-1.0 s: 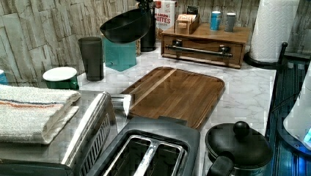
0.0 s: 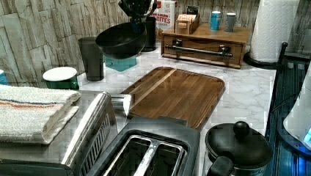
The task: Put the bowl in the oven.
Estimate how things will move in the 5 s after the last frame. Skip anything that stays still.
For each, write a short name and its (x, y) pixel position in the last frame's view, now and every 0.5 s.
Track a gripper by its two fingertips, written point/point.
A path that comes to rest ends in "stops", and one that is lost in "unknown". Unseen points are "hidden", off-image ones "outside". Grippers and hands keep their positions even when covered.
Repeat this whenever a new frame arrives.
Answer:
black bowl: (121, 40) (110, 55) (97, 62) (77, 72) (68, 82) (62, 89) hidden hidden hidden hidden hidden
robot gripper: (137, 33)/(140, 31) (123, 48)/(126, 45) (108, 54)/(111, 52) (87, 64)/(90, 61) (76, 74)/(79, 71) (68, 85)/(71, 82) (62, 102)/(65, 100) (56, 115)/(61, 114) (48, 114)/(63, 115) (41, 108)/(64, 112) (45, 95)/(69, 99)

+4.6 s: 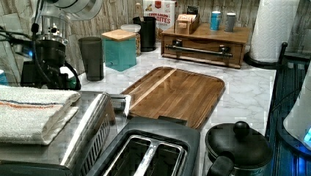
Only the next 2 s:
robot gripper: (40, 107)/(65, 111) (46, 92)/(70, 97) (52, 77)/(75, 82) (48, 74)/(72, 79) (46, 72)/(69, 77)

